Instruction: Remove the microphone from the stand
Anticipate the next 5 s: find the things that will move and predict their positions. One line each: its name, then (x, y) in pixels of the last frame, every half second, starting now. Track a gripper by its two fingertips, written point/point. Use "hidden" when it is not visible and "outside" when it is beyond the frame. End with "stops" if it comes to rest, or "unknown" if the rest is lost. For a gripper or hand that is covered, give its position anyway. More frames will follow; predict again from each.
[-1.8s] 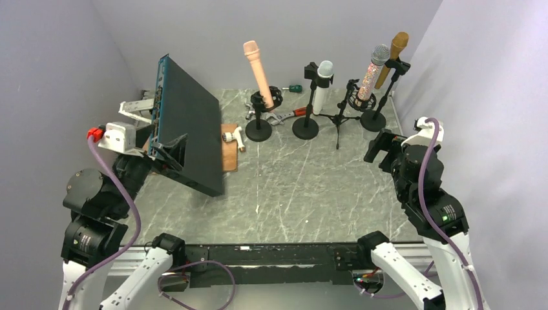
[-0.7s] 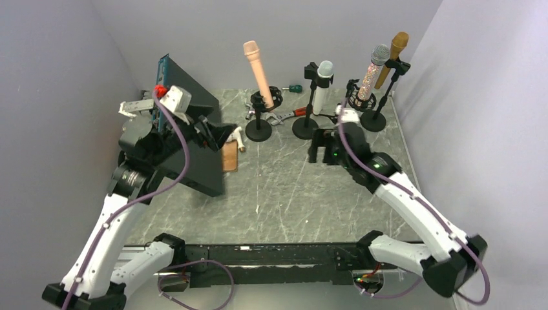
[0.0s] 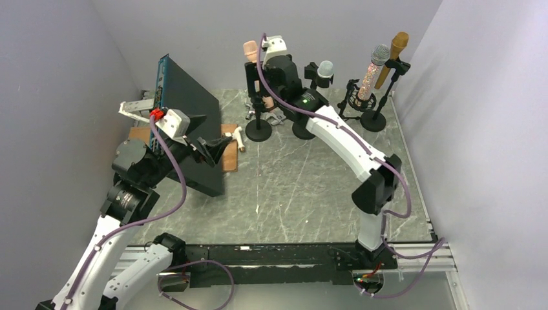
pink microphone: (259, 74) (259, 74) (257, 73) (256, 58) (262, 66) (271, 135) (277, 191) (262, 212) (258, 214) stops
robot's left gripper: (207, 117)/(231, 135) (212, 120)/(235, 140) (213, 120)/(236, 141) (213, 120)/(236, 139) (211, 119)/(235, 136) (214, 119)/(238, 135) (217, 120)/(240, 135) (204, 117)/(230, 129) (184, 118)/(213, 125) (183, 118)/(213, 125) (191, 118)/(219, 127)
robot's right gripper: (251, 81)/(275, 76) (253, 80)/(266, 76) (255, 76)/(264, 73) (252, 56)/(261, 52) (258, 62)/(268, 60) (274, 132)/(282, 134) (273, 191)/(281, 190) (256, 215)/(263, 210) (253, 217)/(260, 212) (249, 219)/(267, 206) (260, 197)/(284, 186)

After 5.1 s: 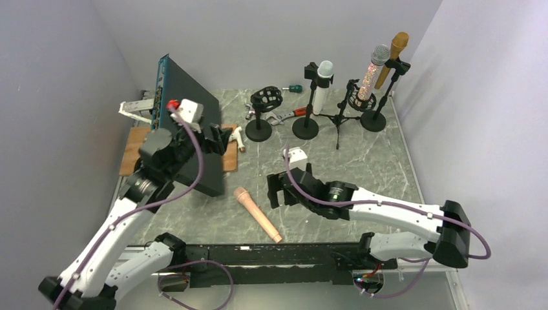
robot's left gripper: (205, 118)/(232, 128) (226, 95)/(245, 101) (242, 86)/(252, 82) (248, 94)/(256, 88) (255, 97)/(260, 93) (254, 96)/(260, 94) (254, 103)/(259, 101) (241, 98)/(252, 93) (210, 85)/(232, 83) (213, 104)/(231, 111) (249, 120)/(261, 131)
robot's right gripper: (269, 193)/(294, 185) (289, 190)/(313, 186) (300, 186)/(322, 182) (305, 188)/(328, 184) (305, 189)/(328, 185) (304, 189)/(328, 185) (304, 189)/(327, 185) (302, 190)/(326, 186) (294, 193)/(319, 188) (295, 183)/(320, 184) (318, 134)/(345, 140)

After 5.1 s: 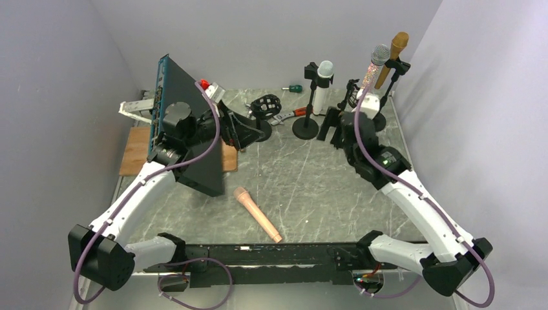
glitter microphone with silver head: (372, 74) (372, 74) (372, 74) (372, 74) (376, 63) (378, 70) (374, 87) (359, 107) (338, 126) (336, 132) (338, 133)
black tripod stand with shock mount: (346, 111) (346, 111) (346, 111) (346, 111) (349, 111) (348, 115) (342, 130) (330, 149) (310, 160) (307, 165) (306, 166)
robot's left gripper: (252, 121)/(263, 133) (253, 123)/(264, 136) (253, 122)/(264, 136) (253, 122)/(264, 136) (253, 123)/(265, 136) (255, 124)/(266, 137) (257, 125)/(269, 138) (278, 141)/(286, 161) (283, 143)/(295, 163) (281, 146)/(295, 158) (296, 142)/(308, 152)
robot's right gripper: (324, 125)/(352, 131) (360, 82)/(389, 94) (363, 81)/(387, 90) (362, 81)/(378, 86) (367, 73)/(379, 75) (370, 75)/(382, 77) (366, 93)/(377, 95) (348, 120)/(358, 119) (324, 136)/(331, 131) (324, 143)/(331, 137) (325, 143)/(332, 137)

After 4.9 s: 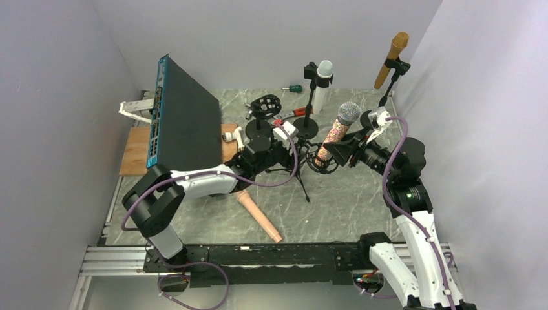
glitter microphone with silver head: (337, 134) (339, 131) (335, 121) (334, 102) (356, 131) (345, 156) (327, 180) (294, 190) (272, 193) (272, 199) (273, 200)
black tripod stand with shock mount: (307, 166) (306, 164) (306, 163) (305, 162) (311, 155) stops
robot's left gripper: (294, 142)/(306, 153) (306, 145)/(307, 146) (305, 142)/(307, 143) (303, 140)/(304, 141) (310, 134)/(312, 135) (282, 144)/(302, 157) (243, 125)/(267, 142) (204, 116)/(235, 131) (192, 120)/(224, 131) stops
robot's right gripper: (325, 143)/(332, 137) (325, 140)/(333, 135) (322, 133)/(330, 128) (322, 111)/(332, 104) (346, 137)/(356, 133) (340, 168)/(349, 163) (320, 195)/(326, 189) (288, 206)/(295, 200) (269, 197)/(277, 191) (269, 205)/(277, 199) (270, 208)/(278, 202)

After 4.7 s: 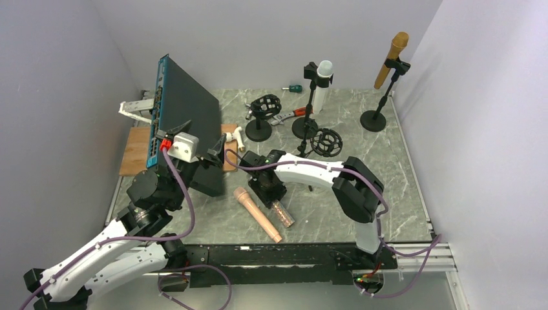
robot's left gripper: (193, 121)/(226, 132) (193, 120)/(225, 132) (196, 121)/(228, 133) (196, 121)/(228, 133) (200, 121)/(231, 133) (238, 130)/(262, 150) (271, 146)/(290, 166) (283, 141)/(304, 155) (289, 141)/(303, 150) (302, 145)/(303, 147) (303, 148)/(305, 148)
robot's right gripper: (270, 207)/(277, 201) (269, 208)/(277, 202) (268, 208)/(279, 200) (263, 195)/(279, 184) (267, 165)/(288, 153) (309, 154)/(334, 154) (329, 145)/(357, 148) (328, 141)/(355, 141) (329, 139)/(356, 137) (326, 138)/(352, 136) (322, 141)/(348, 138)

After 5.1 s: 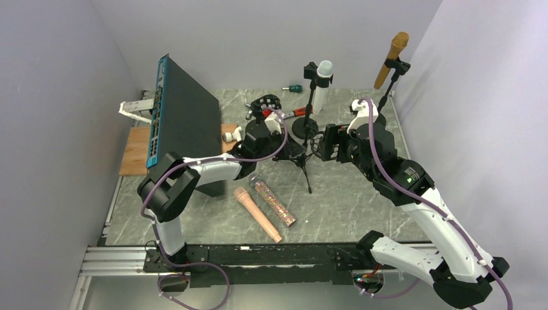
black tripod stand with shock mount: (308, 157) (307, 158) (305, 159) (304, 160) (303, 161) (302, 162) (302, 162) (304, 163) (305, 166) (304, 169) (303, 170)
robot's left gripper: (304, 150)/(305, 150) (309, 150)/(309, 149) (298, 148)/(300, 147) (292, 155)/(300, 152) (289, 158)/(301, 162) (292, 151)/(301, 155) (297, 154)/(298, 154) (299, 156)/(300, 156) (300, 158)/(300, 157) (287, 165)/(295, 156) (259, 123)/(274, 133)
robot's right gripper: (321, 142)/(348, 138) (323, 141)/(349, 139) (323, 146)/(351, 143) (313, 148)/(341, 143) (315, 151)/(342, 145) (316, 151)/(343, 146) (316, 151)/(343, 146) (315, 154)/(342, 148) (315, 154)/(342, 149) (315, 149)/(342, 145) (303, 153)/(330, 148)

